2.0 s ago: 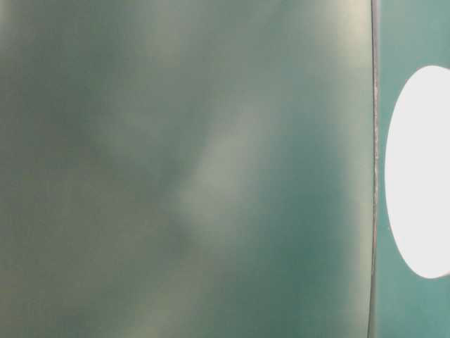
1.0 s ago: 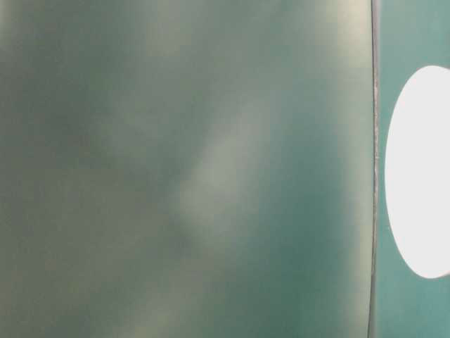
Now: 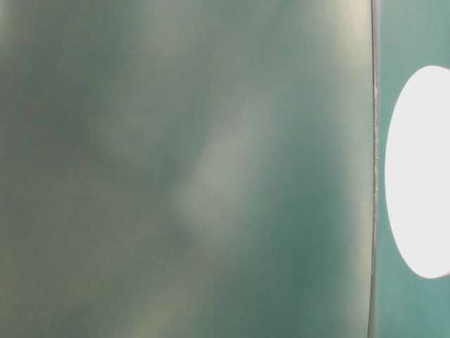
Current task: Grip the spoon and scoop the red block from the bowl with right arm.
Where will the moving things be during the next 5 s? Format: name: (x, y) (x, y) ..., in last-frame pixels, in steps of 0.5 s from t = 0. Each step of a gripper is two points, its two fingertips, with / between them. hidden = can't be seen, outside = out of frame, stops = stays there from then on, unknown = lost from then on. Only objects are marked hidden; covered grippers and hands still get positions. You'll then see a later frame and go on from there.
red plastic spoon: hidden hidden hidden (355, 39) (270, 70) (276, 92) (311, 129) (357, 105) (402, 89) (404, 86) (405, 102)
robot's right gripper: outside outside outside outside outside/(262, 8) (247, 46)/(261, 53) (274, 91)/(291, 89) (318, 77)/(324, 73) (370, 69)/(370, 67) (391, 75)/(387, 72) (402, 83)/(397, 79)

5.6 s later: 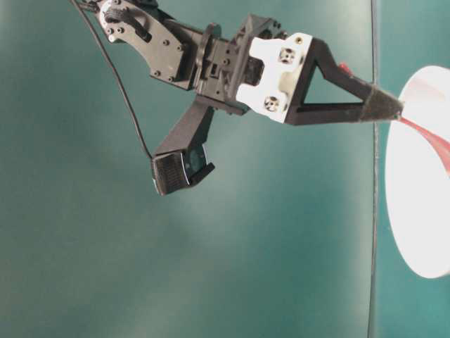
red plastic spoon: (406, 121) (409, 131) (408, 150) (406, 161) (399, 172) (390, 165) (380, 154) (377, 138) (384, 119) (387, 115) (368, 116)
small red-orange block: hidden (449, 222) (444, 234) (434, 239) (419, 245) (405, 233) (392, 217) (386, 195) (392, 176) (395, 173) (373, 174)
robot's right gripper: (393, 121)/(389, 112) (400, 131)/(396, 121) (392, 145)/(388, 134) (381, 151)/(379, 140) (365, 154)/(364, 142) (365, 157)/(364, 145) (365, 134)/(365, 124) (354, 105)/(354, 99) (368, 88)/(365, 84) (373, 83)/(370, 80) (364, 85)/(361, 82)

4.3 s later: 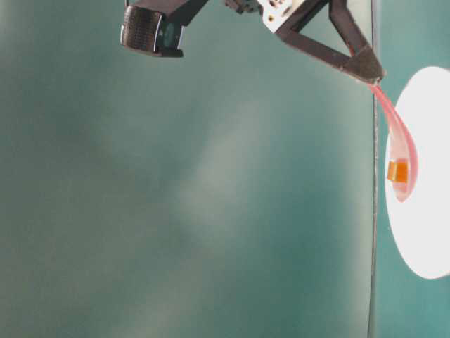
red plastic spoon: (389, 114) (384, 117) (346, 116) (313, 125) (281, 132) (254, 119) (250, 116) stops
small red-orange block: (397, 172) (391, 175) (348, 174) (315, 183) (283, 191) (256, 178) (252, 175) stops
robot's right gripper: (376, 81)/(372, 79) (372, 84)/(369, 81) (331, 80)/(333, 79) (293, 86)/(299, 85) (263, 98)/(273, 96) (232, 84)/(244, 84) stops

